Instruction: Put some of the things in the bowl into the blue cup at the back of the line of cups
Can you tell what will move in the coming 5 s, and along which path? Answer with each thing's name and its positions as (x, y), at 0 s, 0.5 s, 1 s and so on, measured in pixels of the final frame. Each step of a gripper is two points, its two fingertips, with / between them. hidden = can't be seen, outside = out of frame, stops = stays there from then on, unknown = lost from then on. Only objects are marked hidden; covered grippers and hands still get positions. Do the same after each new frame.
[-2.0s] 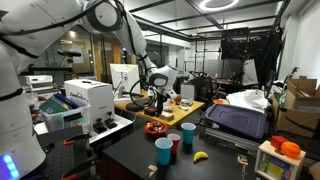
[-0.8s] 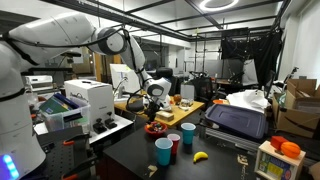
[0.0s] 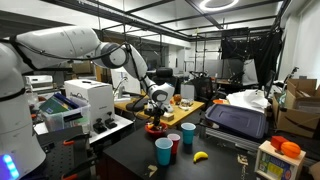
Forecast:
small black and white toy: (158, 127) (158, 127) (160, 126) (161, 124) (164, 117) (169, 112) (175, 114) hidden hidden hidden hidden
gripper: (154, 129)/(154, 124) (157, 127)/(157, 127) (159, 127)/(159, 127) (160, 124)/(160, 124) (162, 116)/(162, 116) (166, 110)/(166, 110) (175, 113)/(175, 113) (178, 117)/(178, 116) (182, 120)/(182, 120) (184, 122)/(184, 120) (179, 118)/(178, 112)

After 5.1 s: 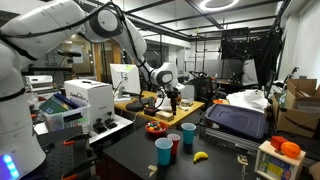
small orange toy: (151, 129) (151, 129) (151, 129) (152, 129) (153, 129) (153, 129) (154, 130) (155, 132) stops
gripper: (175, 115)/(174, 109) (160, 113)/(159, 107) (152, 123)/(151, 117) (153, 135)/(151, 129) (156, 135)/(156, 129) (157, 135)/(158, 130) (156, 136)/(157, 132) (156, 138)/(157, 133) (157, 137)/(158, 133) (157, 138)/(159, 134) (155, 130)/(157, 126)

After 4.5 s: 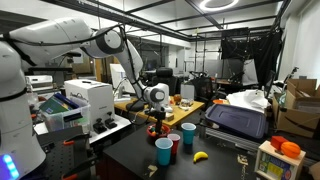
small orange toy: (156, 134) (156, 134) (156, 134) (157, 133) (157, 133) (157, 132) (157, 132) (158, 128) (160, 122) (166, 114) (175, 109)
gripper: (157, 138)/(159, 134) (155, 130)/(157, 126) (153, 131)/(154, 127) (156, 133)/(157, 128) (159, 136)/(159, 132) (160, 134)/(160, 132) (161, 133)/(161, 132) (162, 130)/(162, 130) (164, 122)/(164, 121) (170, 113)/(170, 113) (181, 111)/(181, 111)

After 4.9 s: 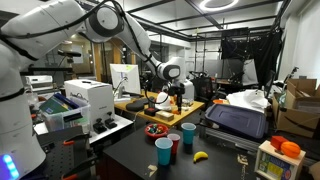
small orange toy: (175, 109) (178, 112) (181, 116) (182, 119) hidden hidden hidden hidden hidden hidden hidden
gripper: (180, 111)/(180, 110) (183, 117)/(183, 116) (183, 118)/(184, 118) (188, 117)/(188, 116) (192, 118)/(192, 117) (188, 121)/(191, 117) (179, 122)/(181, 115) (165, 124)/(167, 117) (156, 125)/(156, 118) (151, 127)/(151, 120) (151, 129)/(151, 122)

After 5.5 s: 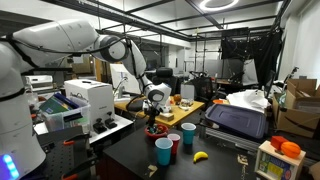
small green toy: (154, 130) (154, 130) (154, 130) (154, 129) (155, 124) (158, 116) (169, 114) (179, 112) (186, 117) (186, 123) (185, 123)
gripper: (149, 129)/(149, 122) (146, 130)/(146, 125) (146, 129)/(146, 127) (146, 127)/(146, 127) (148, 122)/(148, 122) (153, 116)/(153, 116) (162, 109)/(162, 109) (174, 112)/(174, 111) (180, 117)/(180, 116) (179, 124)/(179, 123) (177, 124)/(178, 123)

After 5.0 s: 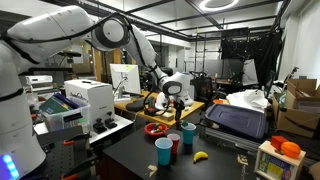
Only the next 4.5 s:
gripper: (177, 124)/(178, 123) (180, 123)/(180, 122) (182, 122)/(182, 119) (180, 123)/(181, 116) (172, 120)/(172, 113) (162, 118)/(161, 111) (155, 103)/(151, 98) (147, 87)/(139, 84) (139, 74)/(129, 71) (126, 67)/(113, 62)

